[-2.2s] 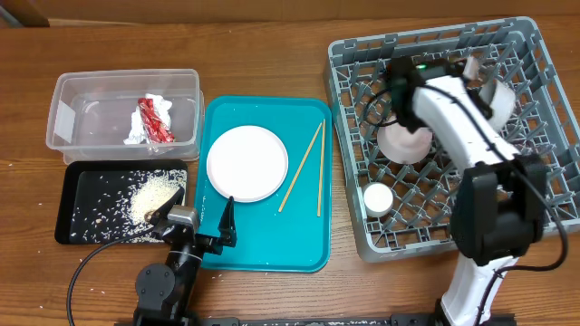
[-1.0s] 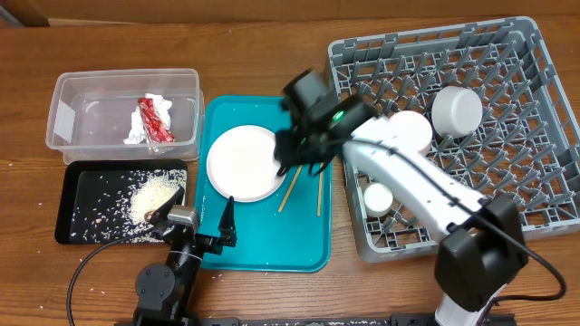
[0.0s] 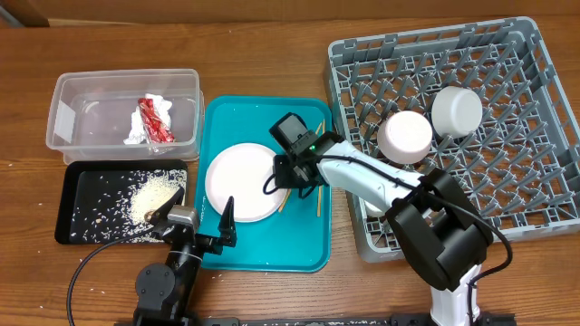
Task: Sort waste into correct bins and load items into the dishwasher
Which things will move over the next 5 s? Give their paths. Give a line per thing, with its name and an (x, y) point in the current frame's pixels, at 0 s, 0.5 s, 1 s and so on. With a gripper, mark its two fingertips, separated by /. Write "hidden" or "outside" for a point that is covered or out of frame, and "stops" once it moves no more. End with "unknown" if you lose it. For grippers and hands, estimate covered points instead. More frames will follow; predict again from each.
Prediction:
pale pink plate: (246, 182) (331, 74) (412, 48) (399, 62) (386, 73) (384, 72) (384, 72) hidden hidden (384, 72) (384, 72)
wooden chopstick: (300, 168) (303, 169) (304, 169) (304, 169) (304, 169) (304, 169) (301, 172) (333, 119) (354, 110) (353, 138) (353, 138)
wooden chopstick: (321, 168) (321, 168) (321, 168) (321, 168) (321, 168) (321, 168) (321, 168) (321, 168) (321, 168) (316, 169) (303, 172)
robot's right gripper: (287, 177)/(287, 177) (371, 89)/(371, 89) (461, 66)/(461, 66) (421, 66)/(421, 66) (355, 89)/(380, 80) (289, 153)/(308, 152) (300, 177)/(301, 177) (328, 105)/(328, 105) (343, 126)/(355, 123) (286, 162)/(309, 160) (304, 176)/(306, 176)

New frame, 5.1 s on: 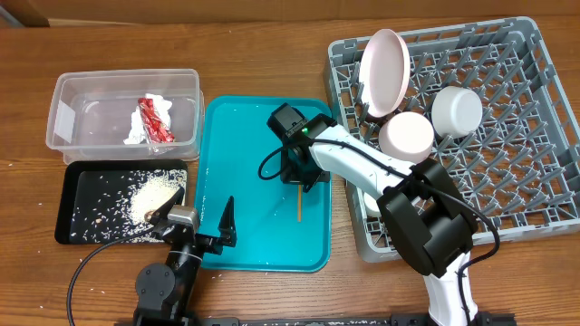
wooden chopstick: (300, 173) (316, 156) (353, 126) (353, 136) stops
robot's right gripper: (301, 179)/(301, 179) (318, 118)/(318, 118) (346, 117)/(360, 113) (342, 133)/(392, 107) (444, 143)/(514, 132) (434, 177)/(488, 180) (425, 179)/(473, 182) stops

